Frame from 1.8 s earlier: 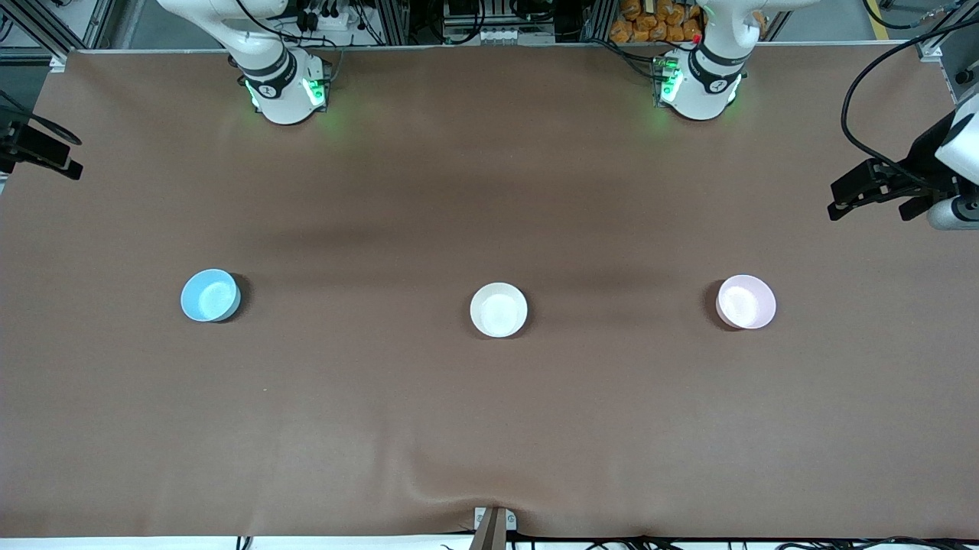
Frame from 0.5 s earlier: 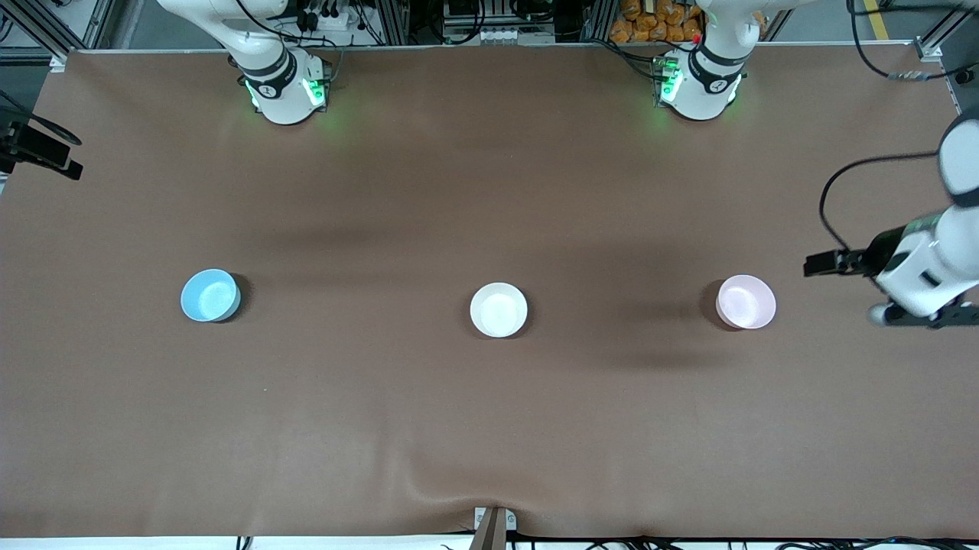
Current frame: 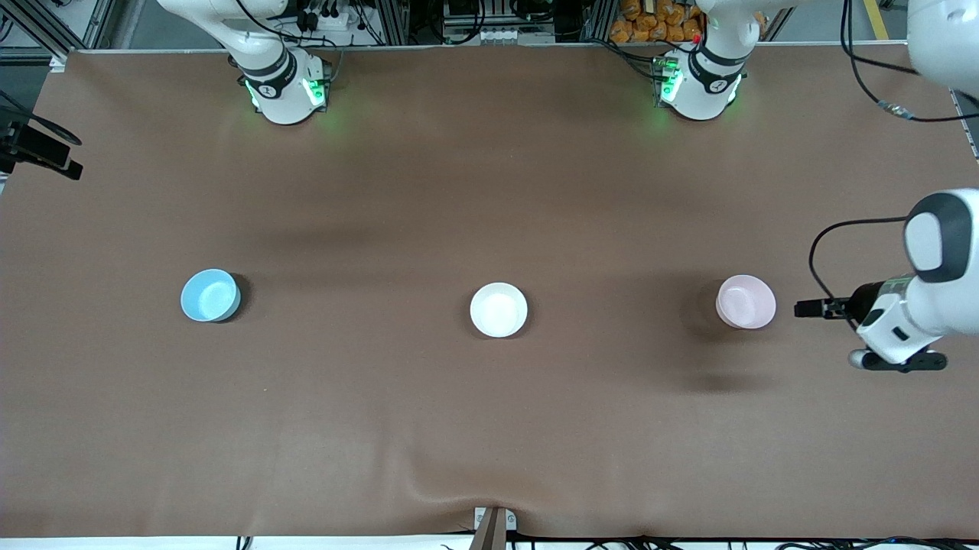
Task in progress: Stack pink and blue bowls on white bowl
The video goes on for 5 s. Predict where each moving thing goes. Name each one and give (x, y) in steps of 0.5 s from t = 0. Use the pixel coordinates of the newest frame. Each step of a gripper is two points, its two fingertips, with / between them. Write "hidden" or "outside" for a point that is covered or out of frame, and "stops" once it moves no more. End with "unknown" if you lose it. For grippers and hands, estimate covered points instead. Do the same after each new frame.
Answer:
pink bowl: (745, 302) (745, 302) (745, 302) (742, 303) (738, 308) (708, 319) (628, 319) (540, 307) (506, 304) (499, 306) (497, 306)
robot's left gripper: (799, 312)/(846, 311) (771, 314)/(812, 313) (758, 306)/(789, 306) (762, 305)/(774, 305) (766, 310)/(767, 310) (750, 323)/(751, 324) (649, 322)/(650, 322) (560, 306)/(561, 306) (531, 304)/(532, 304) (528, 305)/(529, 305) (523, 305)/(524, 305)

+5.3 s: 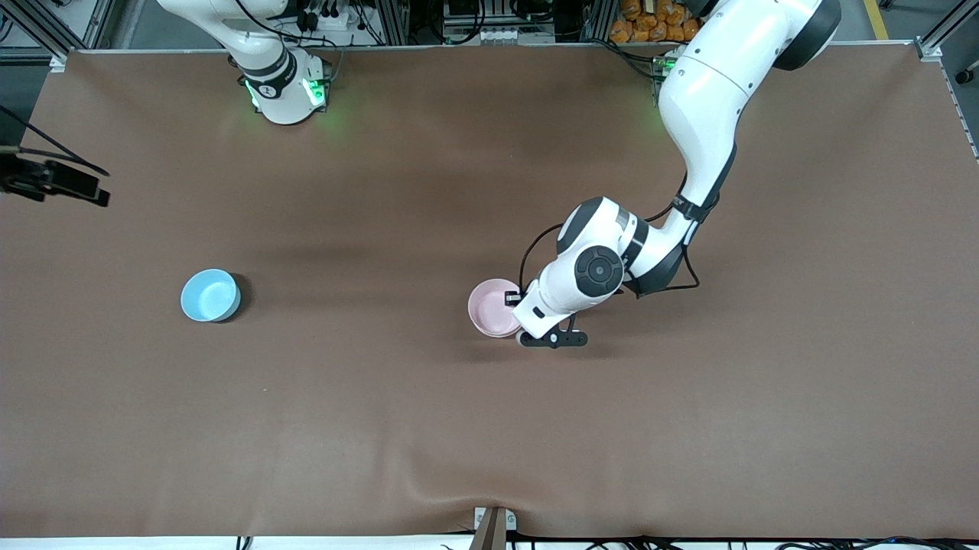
blue bowl: (211, 295) (211, 295) (211, 295) (211, 295) (211, 295) (211, 295) (212, 297) (215, 306) (248, 313) (334, 315) (429, 299)
robot's left gripper: (522, 305)/(523, 305) (521, 308)/(522, 308) (517, 309)/(525, 309) (522, 316)/(558, 314) (615, 330)/(665, 325) (708, 307)/(769, 300) (792, 251)/(854, 250) (804, 221)/(865, 217) (809, 220)/(870, 216) (835, 200)/(897, 201) (827, 202)/(888, 203)
robot's right gripper: (48, 196)/(106, 200) (115, 223)/(167, 224) (139, 263)/(187, 265) (155, 297)/(196, 297) (152, 299)/(190, 294) (173, 292)/(207, 288) (191, 292)/(205, 291) (192, 303)/(193, 303) (221, 319)/(222, 319) (316, 315)/(316, 315) (408, 293)/(409, 294)

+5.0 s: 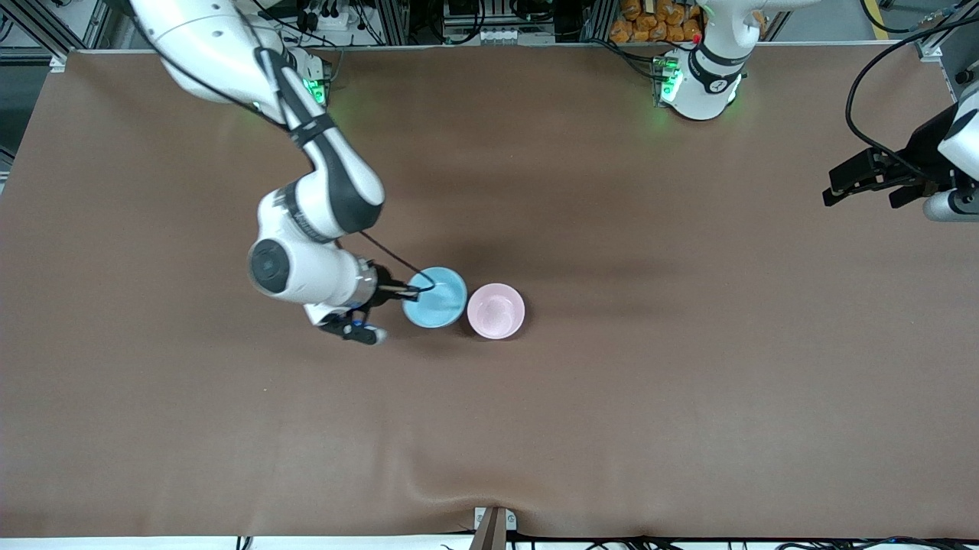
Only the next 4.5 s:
blue bowl: (434, 298) (482, 296) (488, 304) (494, 304) stops
robot's right gripper: (412, 293)/(413, 293) (461, 290)/(462, 291) (466, 298)/(467, 298) (471, 296)/(472, 297) (470, 296)/(473, 297) (439, 307)/(472, 318) (284, 325)/(330, 330) (142, 259)/(196, 255) (94, 189)/(152, 185) (77, 188)/(134, 187)

